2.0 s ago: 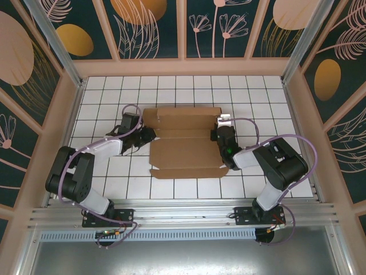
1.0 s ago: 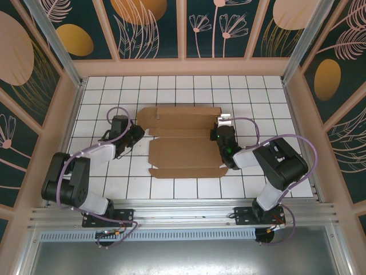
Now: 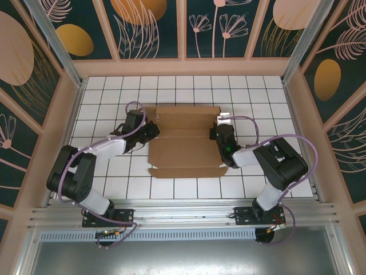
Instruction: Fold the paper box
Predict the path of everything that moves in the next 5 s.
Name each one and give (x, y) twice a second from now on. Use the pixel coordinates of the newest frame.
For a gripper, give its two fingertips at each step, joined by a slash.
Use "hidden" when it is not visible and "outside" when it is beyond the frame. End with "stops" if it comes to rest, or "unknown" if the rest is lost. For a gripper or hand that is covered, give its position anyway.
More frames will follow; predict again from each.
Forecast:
robot's left gripper: (157, 131)/(158, 130) (151, 128)/(153, 127) (146, 126)/(151, 123) (145, 130)/(152, 127) (152, 127)/(157, 124) (159, 128)/(163, 125) (160, 127)/(164, 124) (161, 127)/(166, 123) (150, 132)/(155, 129) (124, 116)/(131, 114) (135, 108)/(143, 109)

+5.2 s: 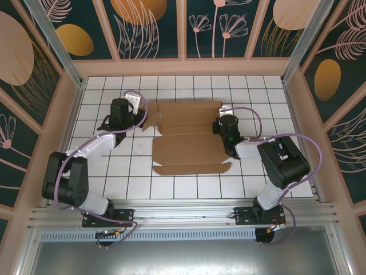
robot's left gripper: (138, 109)/(145, 111) (144, 110)/(144, 110) (150, 110)/(150, 110) (146, 114)/(151, 111) (131, 109)/(141, 105) (128, 106)/(137, 102) (141, 111)/(147, 108) (139, 116)/(146, 113) (127, 114)/(135, 114) (137, 117)/(144, 118) (148, 119)/(154, 122)

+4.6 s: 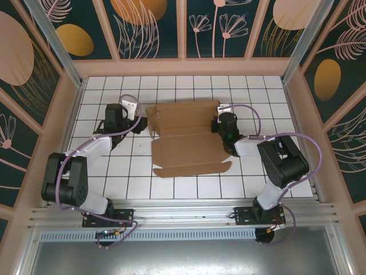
brown cardboard box: (188, 139) (189, 138) (188, 138) (186, 138) (184, 137) (181, 138) (178, 139) (178, 138) (181, 140) (184, 140) (184, 140)
robot's left gripper: (139, 117)/(146, 119) (148, 119)/(154, 122) (153, 117)/(159, 120) (152, 114)/(158, 117) (152, 112)/(158, 115) (151, 113)/(152, 113) (150, 112)/(151, 112) (149, 114)/(150, 114) (146, 119)/(153, 119) (143, 116)/(152, 115) (147, 105)/(152, 105)
robot's right gripper: (218, 116)/(218, 116) (218, 116)/(218, 116) (217, 116)/(218, 116) (215, 117)/(216, 117) (215, 117)/(215, 117) (212, 118)/(213, 118) (211, 120)/(211, 120) (210, 120)/(211, 120) (213, 121)/(214, 121) stops

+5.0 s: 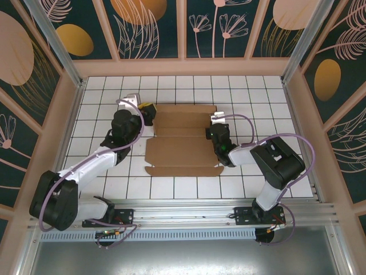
robot's left gripper: (147, 104)/(152, 104) (150, 110)/(156, 109) (149, 111)/(155, 109) (150, 109)/(155, 108) (151, 109)/(156, 108) (150, 109)/(157, 107) (142, 96)/(152, 94) (148, 103)/(158, 101) (149, 103)/(158, 101) (149, 103)/(158, 101) (144, 99)/(153, 97)
robot's right gripper: (215, 121)/(216, 121) (215, 121)/(216, 121) (207, 120)/(220, 118) (218, 108)/(230, 108) (215, 107)/(223, 108) (216, 105)/(226, 106) (212, 91)/(212, 91) (209, 102)/(209, 102) (212, 102)/(212, 102) (212, 105)/(212, 105) (216, 102)/(216, 102)

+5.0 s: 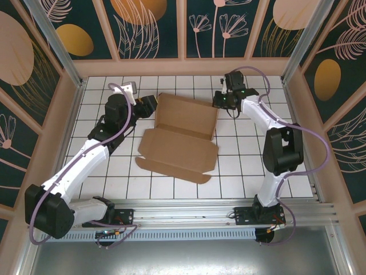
brown cardboard box: (180, 138) (170, 133) (171, 128) (171, 122) (171, 118) (170, 119) (169, 121) (164, 124) (162, 127) stops
robot's left gripper: (144, 99)/(153, 97) (138, 96)/(148, 93) stops
robot's right gripper: (216, 102)/(216, 102) (215, 128)/(215, 128) (209, 118)/(214, 118) (188, 110)/(196, 110) (213, 125)/(214, 125) (206, 130)/(217, 136) (199, 103)/(209, 100) (192, 117)/(200, 114) (192, 121)/(198, 118) (190, 124)/(194, 121) (191, 128)/(194, 126)

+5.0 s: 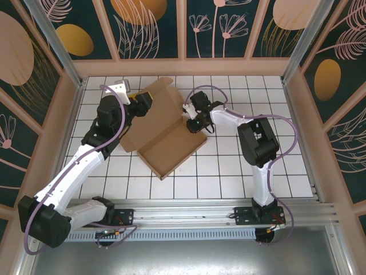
brown cardboard box: (162, 127) (162, 126) (169, 123) (178, 123) (178, 123) (178, 123) (178, 123) (178, 123) (177, 123) (177, 122) (177, 119)
robot's left gripper: (137, 94)/(148, 93) (137, 94)/(147, 92) (137, 94)/(147, 92) (138, 99)/(149, 97) (128, 92)/(142, 89) (126, 103)/(138, 101) (133, 112)/(143, 111) (138, 113)/(144, 113) (140, 114)/(143, 114) (140, 111)/(140, 111) (142, 110)/(142, 110)
robot's right gripper: (191, 129)/(194, 126) (195, 132)/(196, 131) (202, 134)/(203, 134) (206, 139)/(219, 138) (216, 96)/(231, 95) (218, 96)/(228, 96) (214, 100)/(223, 100) (206, 104)/(212, 103) (208, 106)/(210, 106) (206, 104)/(206, 104) (203, 103)/(203, 103)

